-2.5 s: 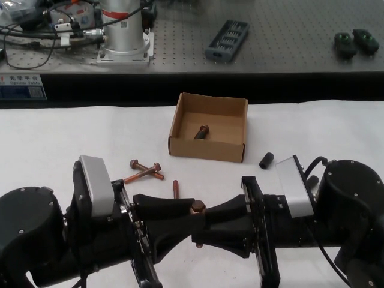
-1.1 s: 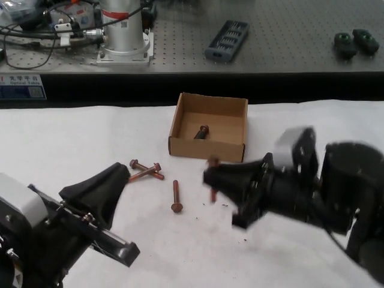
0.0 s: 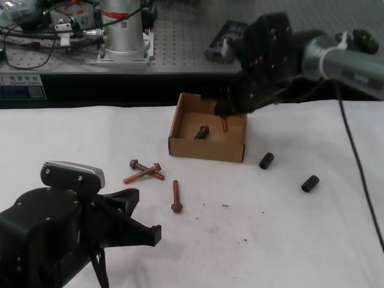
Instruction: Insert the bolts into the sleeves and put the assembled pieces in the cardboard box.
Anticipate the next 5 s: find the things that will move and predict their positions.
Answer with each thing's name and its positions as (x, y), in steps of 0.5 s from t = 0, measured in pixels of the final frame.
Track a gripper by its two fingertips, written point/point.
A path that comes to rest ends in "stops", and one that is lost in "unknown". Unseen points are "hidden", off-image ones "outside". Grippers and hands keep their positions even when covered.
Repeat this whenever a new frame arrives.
copper flange bolt: (224, 119) (223, 124) (223, 129) stops
black cylindrical sleeve: (310, 184) (310, 184) (310, 184) (311, 184) (311, 184) (312, 184) (300, 177) (303, 194) (313, 224) (316, 220) (316, 218)
bolt with black sleeve: (200, 136) (204, 137) (208, 138) stops
left gripper: (132, 191)/(137, 196) (134, 193)/(139, 197) (135, 194)/(140, 199) (137, 195)/(142, 200) (139, 196)/(145, 201) (142, 198)/(147, 203) (138, 191)/(143, 196) (123, 165)/(131, 170) (129, 157)/(141, 160) (137, 173)/(157, 175) (152, 188)/(172, 192)
right gripper: (223, 109)/(217, 112) (250, 98)/(251, 103) (277, 87)/(285, 94) (292, 104)/(302, 111) (299, 139)/(309, 147) (307, 175)/(316, 183) (297, 177)/(303, 185) (301, 194)/(293, 206) (311, 222)/(302, 231) (313, 218)/(304, 228) (313, 217)/(304, 227)

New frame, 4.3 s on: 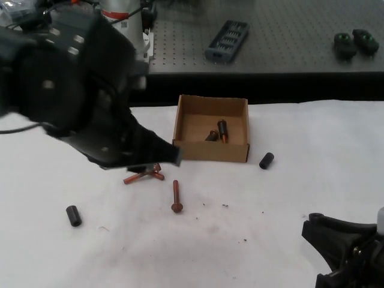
black cylindrical sleeve: (316, 221) (316, 218) (316, 218) (316, 218) (316, 218) (316, 218) (316, 218) (316, 218) (323, 217) (331, 215) (339, 213)
copper flange bolt: (176, 197) (176, 197) (176, 197) (174, 197) (164, 192) (150, 183) hidden hidden hidden hidden (155, 242)
left gripper: (130, 167)/(150, 167) (147, 182)/(168, 187) (159, 197)/(179, 200) (166, 205)/(180, 207) (156, 197)/(163, 203) (137, 180)/(138, 194) (132, 212)/(126, 222) (144, 225)/(128, 245) (135, 225)/(137, 238) (120, 224)/(148, 225) (105, 223)/(158, 212)
right gripper: (313, 219)/(304, 229) (313, 217)/(304, 227) (313, 217)/(304, 226) (313, 217)/(304, 226) (313, 217)/(304, 226) (313, 217)/(304, 226) (313, 217)/(304, 226) (313, 217)/(304, 226) (320, 215)/(310, 224) (329, 212)/(318, 222) (338, 210)/(326, 219)

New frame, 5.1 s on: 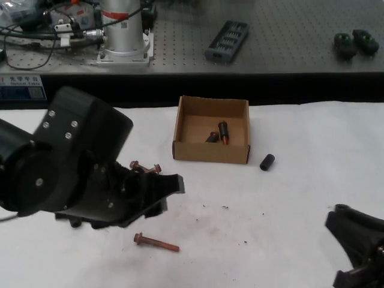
black cylindrical sleeve: (341, 212) (376, 196) (376, 196) (376, 196) (376, 197) (376, 197) (376, 197) (376, 197) (376, 197) (366, 197) (342, 199)
copper flange bolt: (155, 242) (155, 242) (159, 239) (172, 224) (172, 224) (172, 224) (173, 224) (171, 226) (165, 227) (165, 217) (163, 195)
left gripper: (102, 223)/(160, 209) (132, 249)/(183, 215) (143, 258)/(185, 222) (144, 256)/(181, 222) (135, 246)/(174, 219) (135, 234)/(173, 215) (140, 228)/(179, 211) (149, 226)/(179, 216) (158, 223)/(173, 222) (161, 212)/(172, 216) (160, 186)/(171, 194)
right gripper: (340, 209)/(328, 219) (375, 193)/(360, 202) (376, 193)/(361, 202) (376, 193)/(361, 202) (376, 194)/(361, 203) (376, 194)/(361, 203) (376, 194)/(361, 203) (376, 194)/(361, 203) (376, 194)/(361, 203) (366, 194)/(351, 204) (341, 195)/(328, 206)

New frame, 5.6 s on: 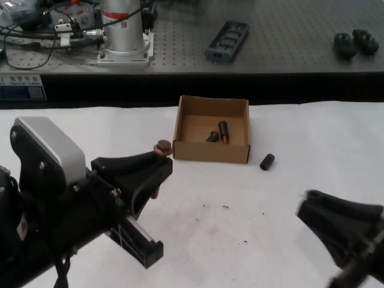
black cylindrical sleeve: (312, 201) (251, 219) (219, 215) (207, 196) (199, 185) (200, 185) (200, 184) (200, 186) (200, 188) (199, 192) (198, 193)
copper flange bolt: (160, 169) (167, 177) (173, 171) (178, 156) (182, 148) (186, 153) (190, 158) (192, 160) (192, 161) (193, 164) (195, 168)
left gripper: (158, 156)/(170, 167) (165, 166)/(177, 176) (171, 161)/(182, 170) (175, 145)/(187, 154) (179, 138)/(190, 146) (183, 142)/(194, 150) (187, 146)/(197, 153) (189, 148)/(199, 155) (189, 148)/(199, 155) (190, 152)/(200, 159) (192, 155)/(202, 163)
right gripper: (311, 197)/(300, 209) (250, 214)/(243, 227) (219, 210)/(213, 223) (206, 192)/(201, 204) (199, 181)/(193, 193) (199, 180)/(194, 193) (200, 180)/(194, 193) (200, 181)/(194, 195) (199, 183)/(194, 197) (198, 187)/(193, 201) (198, 188)/(193, 201)

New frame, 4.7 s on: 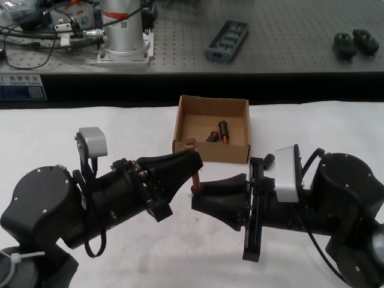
black cylindrical sleeve: (198, 193) (198, 192) (199, 191) (198, 193) (201, 187) (206, 177) (212, 169) (253, 119) (273, 106) (248, 37) (225, 93)
copper flange bolt: (194, 166) (196, 170) (197, 175) (197, 182) (201, 186) (206, 184) (211, 174) (251, 126) (273, 113) (249, 44) (225, 100)
left gripper: (191, 153)/(201, 161) (193, 157)/(203, 165) (195, 161)/(205, 169) (193, 169)/(202, 178) (195, 179)/(206, 196) (197, 179)/(211, 204) (185, 169)/(190, 177) (151, 156)/(158, 166) (95, 212)/(101, 221) (106, 218)/(112, 227) (102, 220)/(108, 229)
right gripper: (198, 188)/(193, 202) (198, 188)/(193, 201) (199, 187)/(193, 200) (198, 188)/(193, 202) (201, 182)/(196, 195) (204, 172)/(198, 184) (209, 162)/(203, 173) (250, 113)/(242, 125) (267, 100)/(262, 110) (244, 29)/(238, 39) (227, 89)/(220, 95)

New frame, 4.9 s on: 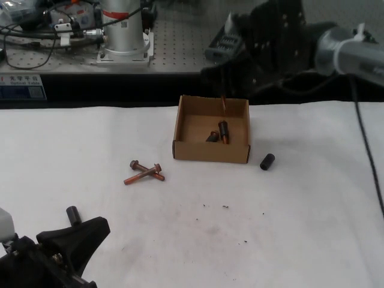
black cylindrical sleeve: (223, 88) (234, 115) (236, 120) (237, 124) (237, 124) (237, 124) hidden (237, 124) hidden hidden (237, 124)
copper flange bolt: (223, 95) (234, 120) (236, 124) (238, 128) (238, 128) (238, 128) (238, 128) (238, 128) hidden hidden (238, 128)
copper flange bolt: (143, 174) (143, 174) (143, 174) (143, 174) (143, 174) (143, 174) (143, 174) (144, 174) (146, 172) (151, 166) (167, 151)
left gripper: (102, 220)/(108, 229) (103, 223)/(109, 231) (103, 223)/(109, 231) (105, 224)/(111, 232) (116, 228)/(122, 238) (118, 225)/(124, 235) (84, 229)/(90, 239) (54, 244)/(58, 253) (54, 260)/(57, 269) (55, 271)/(58, 280) (56, 273)/(59, 282)
right gripper: (225, 83)/(218, 89) (235, 112)/(229, 116) (241, 111)/(221, 112) (245, 108)/(217, 107) (246, 94)/(230, 97) (222, 107)/(218, 120) (179, 133)/(178, 152) (160, 148)/(159, 164) (158, 162)/(158, 174) (167, 157)/(171, 167) (187, 149)/(190, 161)

